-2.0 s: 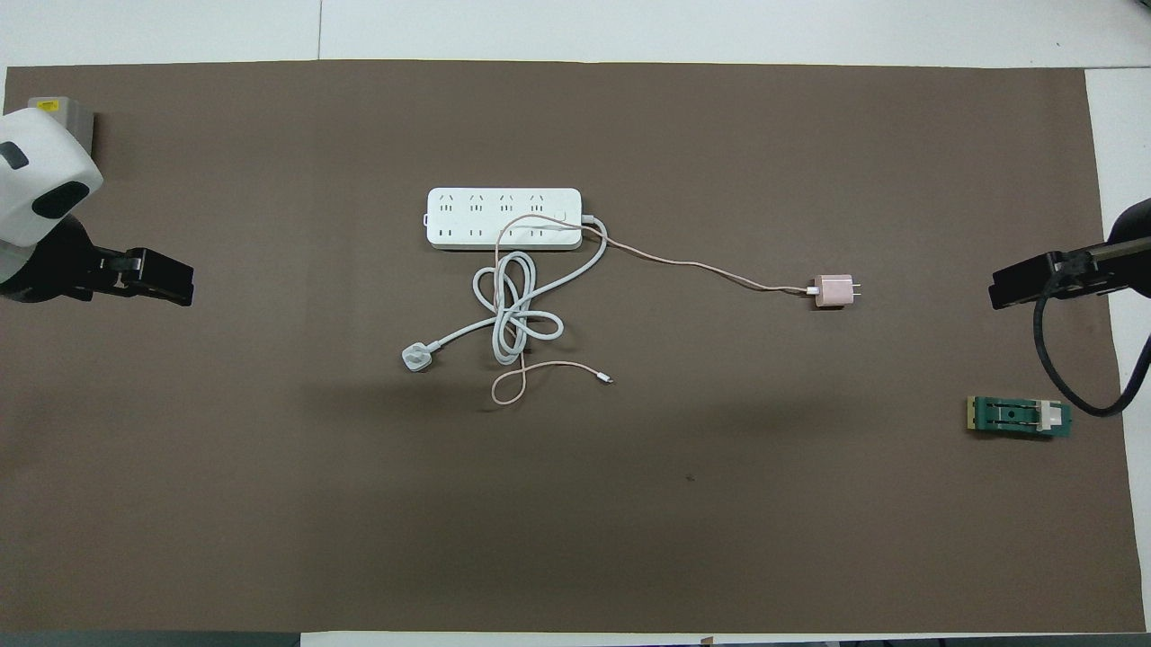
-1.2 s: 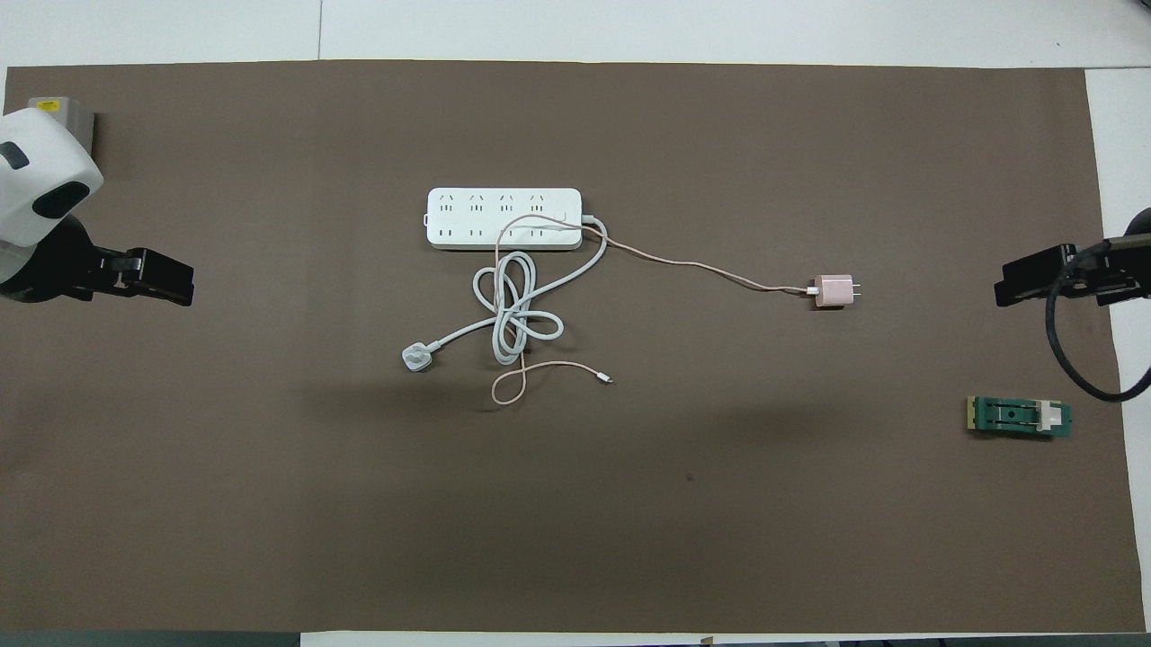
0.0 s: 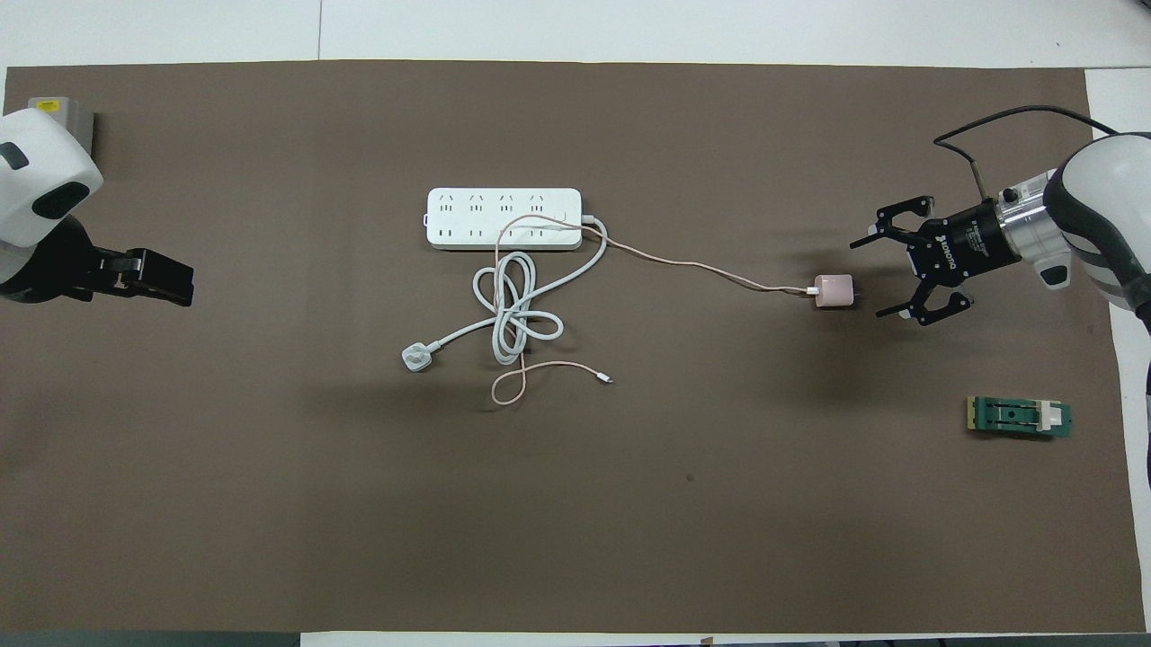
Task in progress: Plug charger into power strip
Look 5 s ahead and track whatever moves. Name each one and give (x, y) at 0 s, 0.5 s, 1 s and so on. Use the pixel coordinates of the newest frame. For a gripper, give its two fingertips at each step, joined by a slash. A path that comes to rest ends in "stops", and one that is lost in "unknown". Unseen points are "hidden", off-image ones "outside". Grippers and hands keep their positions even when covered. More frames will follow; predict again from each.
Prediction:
pink charger with cable: (833, 291) (833, 291) (833, 291) (829, 280) (784, 258) (637, 216) (538, 224) (489, 234) stops
robot's left gripper: (181, 294)/(87, 291) (181, 294)/(87, 291) (181, 294)/(87, 291) (185, 294)/(90, 290) (228, 254)/(138, 269) (318, 239)/(237, 257) (338, 258)/(262, 280) (322, 236)/(260, 273) (364, 204)/(327, 254) (400, 193)/(380, 235) (432, 224)/(415, 252)
robot's right gripper: (875, 308)/(851, 246) (848, 304)/(831, 243) (843, 310)/(825, 252) (832, 298)/(823, 267) (785, 254)/(775, 220) (647, 231)/(640, 194) (507, 254)/(505, 216) (494, 258)/(493, 220) stops

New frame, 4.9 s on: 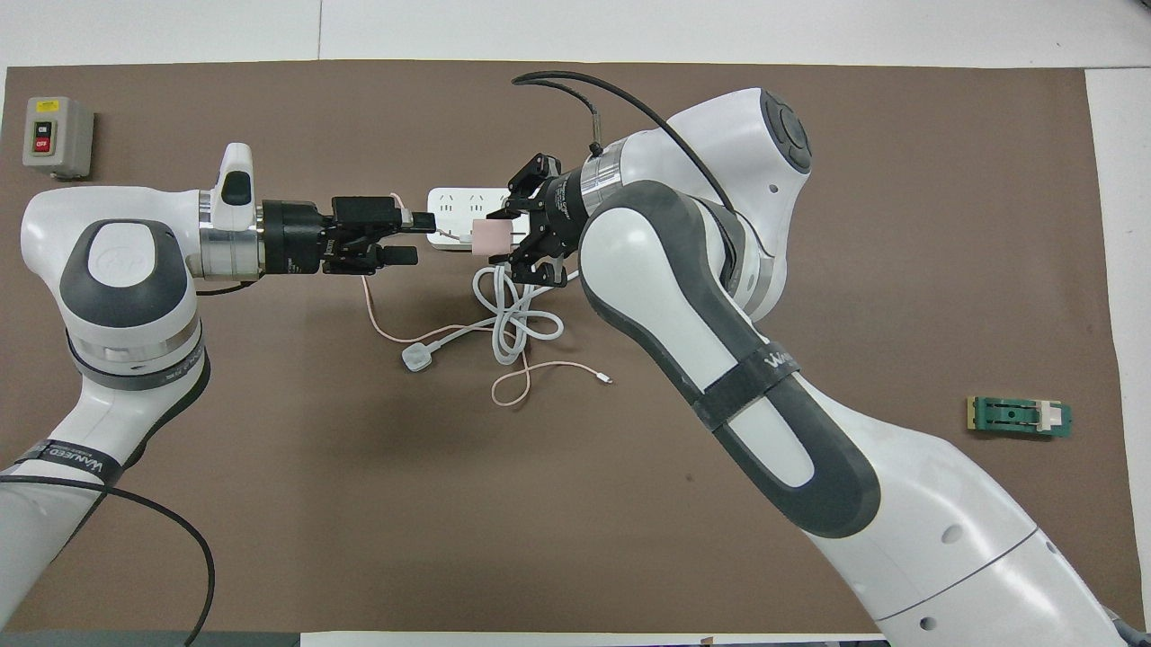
pink charger with cable: (491, 235) (491, 235) (491, 235) (491, 235) (491, 235) (491, 235) (491, 235) (491, 235) (490, 235) (485, 234) (454, 227)
robot's left gripper: (430, 219)/(413, 250) (457, 231)/(446, 255) (480, 230)/(474, 256) (490, 232)/(485, 255) (451, 227)/(464, 251) (470, 243)/(480, 265) (473, 237)/(484, 261) (485, 230)/(493, 250) (489, 233)/(494, 246) (489, 234)/(492, 242) (459, 229)/(458, 237)
robot's right gripper: (495, 259)/(493, 221) (495, 259)/(493, 221) (495, 259)/(493, 221) (495, 259)/(493, 221) (495, 259)/(493, 221) (495, 259)/(493, 221) (495, 259)/(493, 221) (495, 259)/(493, 221) (494, 258)/(492, 220) (493, 265)/(490, 217) (524, 255)/(522, 181)

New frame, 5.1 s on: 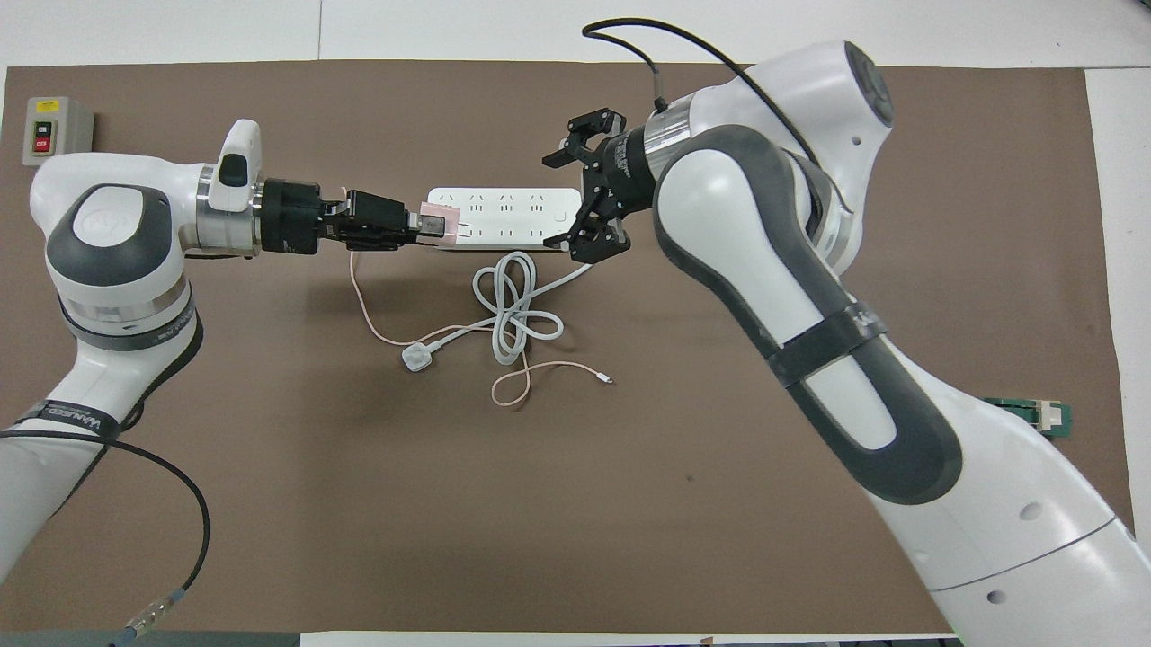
pink charger with cable: (439, 223) (407, 219) (416, 216) hidden hidden hidden hidden hidden hidden hidden hidden
robot's left gripper: (440, 225)/(436, 232) (406, 232)/(394, 229) (417, 224)/(407, 207) (405, 192)/(398, 171) (425, 204)/(419, 184) (420, 209)/(416, 189) (428, 221)/(425, 201) (435, 227)/(431, 206) (435, 232)/(432, 212) stops
robot's right gripper: (552, 239)/(551, 164) (649, 204)/(640, 123) (789, 210)/(737, 145) (927, 182)/(846, 170) (1069, 197)/(973, 209) (1093, 291)/(994, 302) stops

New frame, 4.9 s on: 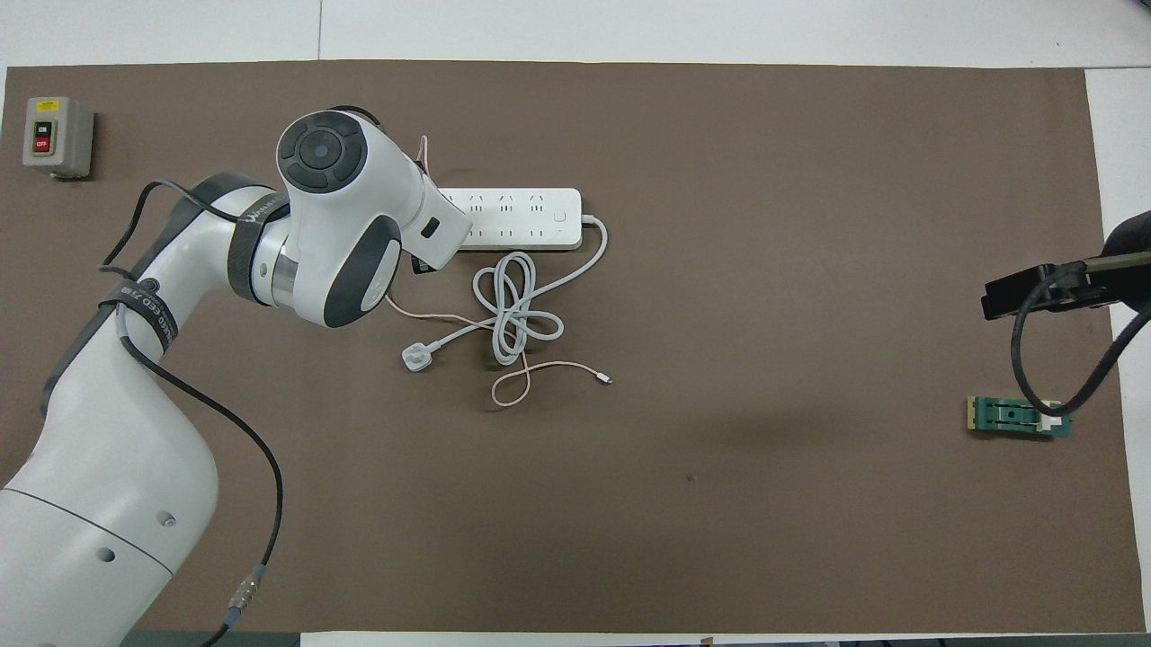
robot's left gripper: (437, 238)/(434, 219) (437, 238)/(434, 218) (437, 237)/(434, 217) (436, 236)/(434, 217) (436, 237)/(435, 218) (435, 237)/(435, 218) (445, 254)/(443, 216) (435, 223)/(421, 157) (321, 206)/(285, 132) (234, 250)/(152, 214) (186, 236)/(92, 240)

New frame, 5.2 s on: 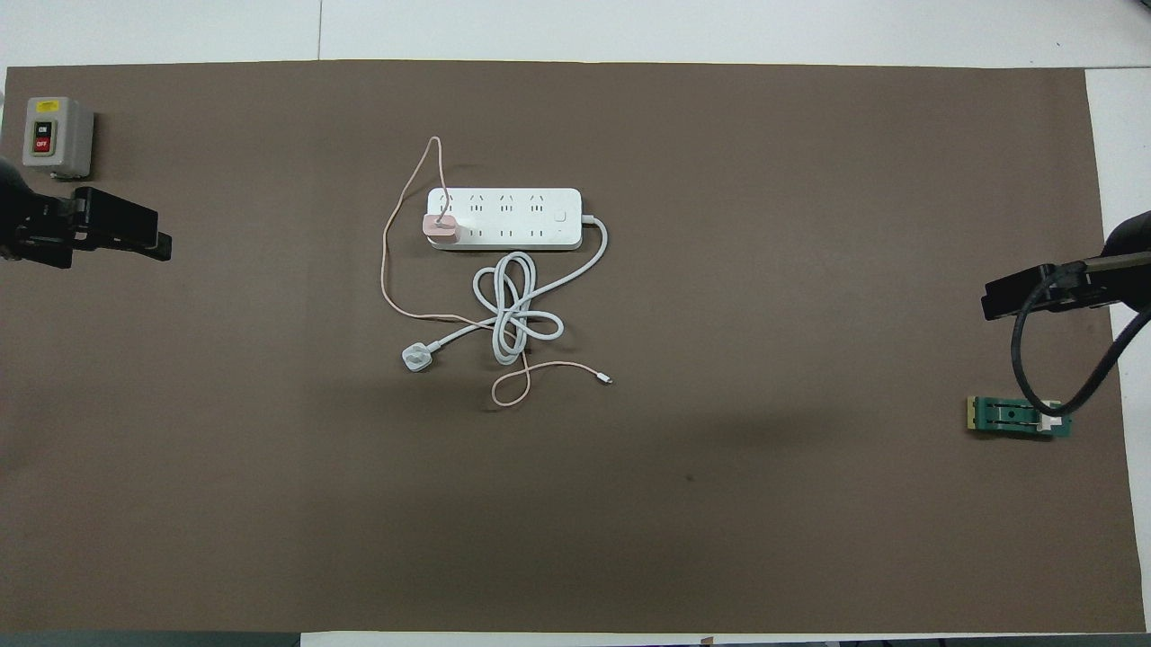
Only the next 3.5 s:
robot's left gripper: (162, 247)/(67, 255) (147, 268)/(48, 275) (165, 291)/(60, 291) (186, 313)/(83, 311) (183, 310)/(82, 310) (185, 311)/(86, 312) (183, 310)/(83, 310) (185, 291)/(87, 293)

